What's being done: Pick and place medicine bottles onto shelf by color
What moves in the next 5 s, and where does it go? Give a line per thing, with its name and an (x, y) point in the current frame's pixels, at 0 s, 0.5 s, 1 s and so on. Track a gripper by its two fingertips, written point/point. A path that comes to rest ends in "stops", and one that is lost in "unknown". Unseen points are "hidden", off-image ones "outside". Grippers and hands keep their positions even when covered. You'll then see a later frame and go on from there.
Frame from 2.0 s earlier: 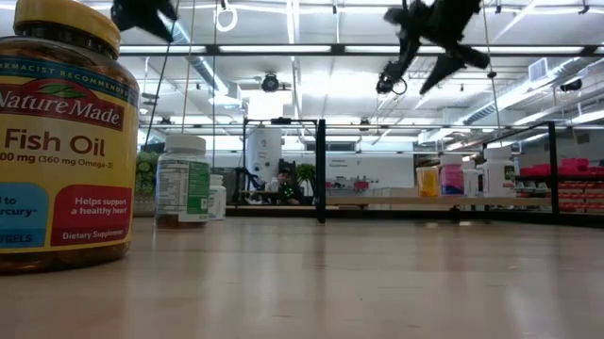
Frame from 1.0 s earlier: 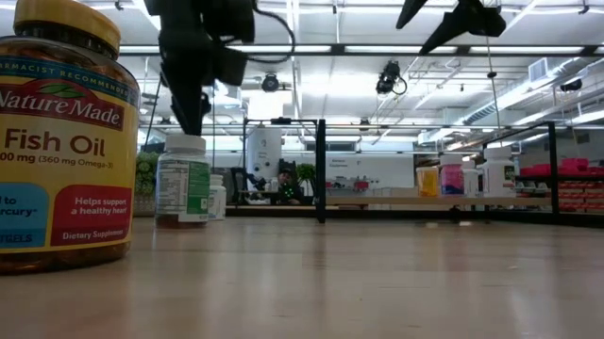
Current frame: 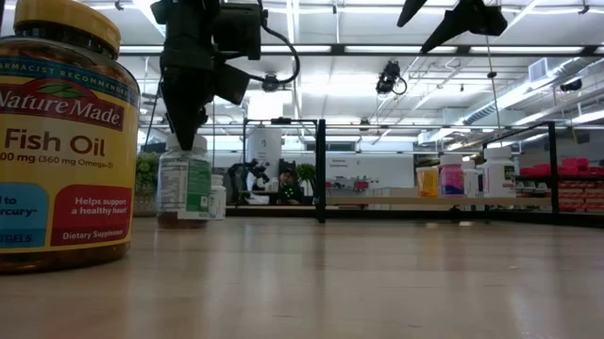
green-labelled bottle with white cap: (184, 182) (250, 134) (289, 90) (310, 49) (331, 8) (331, 2) (325, 4) (326, 6) (345, 31) (361, 82) (363, 121)
robot's left gripper: (187, 160)/(186, 151) (239, 126)/(241, 110) (305, 54)/(310, 27) outside outside outside outside (305, 4)/outside (273, 0)/outside outside outside
robot's right gripper: (402, 27)/(424, 52) (419, 15)/(441, 44) outside outside outside outside/(323, 20) outside/(320, 16) outside/(322, 16) (322, 14)/(345, 37) (346, 73)/(375, 86) (350, 112)/(376, 122)

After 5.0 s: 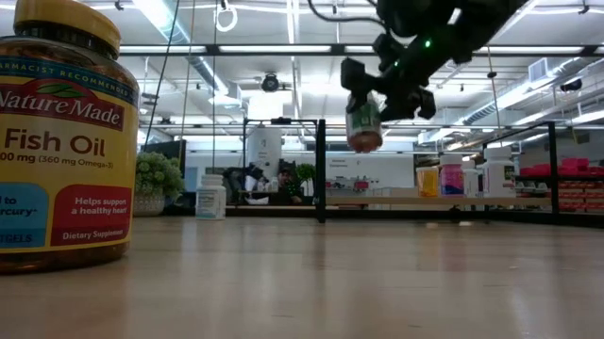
green-labelled bottle with white cap: (363, 121) (348, 153) (352, 162) (351, 166) (348, 169) stops
pink bottle: (451, 175) (450, 175) (458, 184) (488, 207) (508, 217) (521, 218) (536, 218) (533, 218) (525, 218) (514, 218) (515, 218)
robot's right gripper: (350, 112)/(376, 122) (337, 144)/(363, 150) (340, 149)/(365, 155) (339, 155)/(363, 160) (335, 160)/(360, 166) (329, 160)/(356, 167) (326, 160)/(355, 167) (343, 142)/(371, 148) (357, 87)/(382, 111) (453, 118)/(499, 141) (473, 181)/(525, 186)

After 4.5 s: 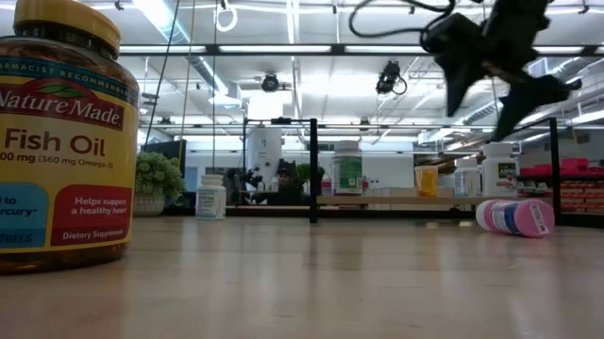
pink bottle: (514, 218) (515, 218) (516, 218) (505, 207) (478, 180) (452, 154) (437, 137) (430, 128) (434, 137) (441, 152) (447, 166)
robot's right gripper: (453, 118)/(499, 141) (473, 181)/(525, 186) (476, 197)/(520, 198) (471, 218)/(513, 217) (485, 218)/(510, 217) (449, 179)/(473, 182) (421, 118)/(439, 119) (417, 113)/(436, 114) (423, 126)/(441, 128) (437, 149)/(456, 149) (439, 152)/(458, 152)

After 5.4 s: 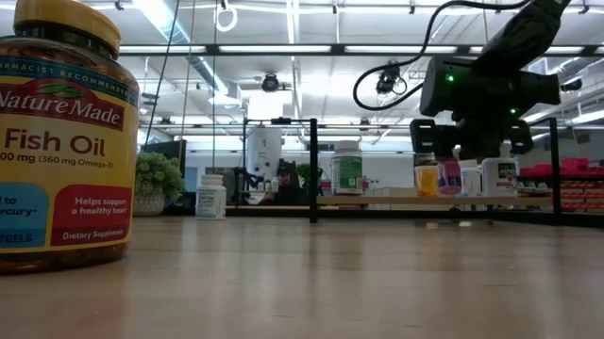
pink bottle: (448, 172) (446, 175) (453, 184) (460, 186) stops
robot's right gripper: (440, 158)/(459, 158) (436, 161)/(460, 162) (434, 163)/(462, 165) (414, 175)/(444, 182) (404, 120)/(434, 127) (426, 124)/(450, 128) (435, 137)/(462, 139) (446, 166)/(476, 165) (444, 177)/(474, 175) stops

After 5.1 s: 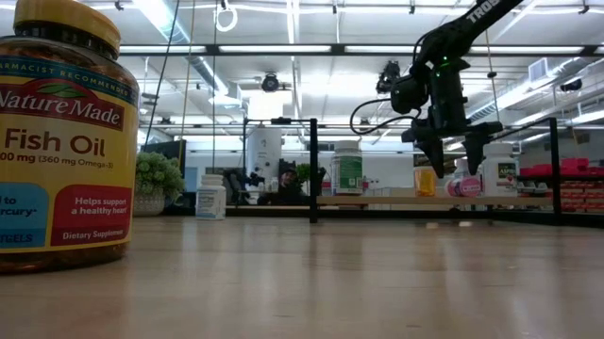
pink bottle: (463, 186) (463, 186) (463, 186) (461, 186) (455, 186) (453, 182) (449, 173) (437, 147) (519, 211) (505, 214) (497, 214)
large white aspirin bottle: (499, 170) (499, 170) (503, 171) (521, 171) (575, 202) (586, 210) (582, 210) (579, 210) (593, 211) (602, 213) (595, 212)
robot's right gripper: (442, 178)/(474, 175) (435, 176)/(467, 175) (437, 178)/(469, 175) (449, 188)/(480, 183) (441, 189)/(473, 184) (454, 200)/(483, 196) (447, 182)/(463, 179) (438, 154)/(453, 155) (529, 224)/(543, 219) (512, 227)/(526, 222) (502, 227)/(516, 223)

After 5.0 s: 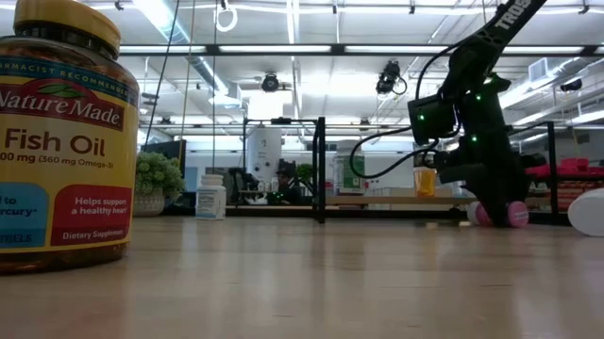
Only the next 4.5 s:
pink bottle: (497, 214) (453, 207) (427, 204) (434, 199) (436, 156) hidden hidden hidden hidden hidden
large white aspirin bottle: (595, 212) (588, 211) (583, 211) stops
robot's left gripper: outside outside outside outside outside (260, 8)/outside outside outside outside outside
robot's right gripper: (502, 227)/(516, 223) (425, 212)/(444, 215) (422, 215)/(440, 218) (437, 215)/(455, 218) (440, 180)/(458, 179) (409, 72)/(424, 76) outside/(409, 4) outside outside outside

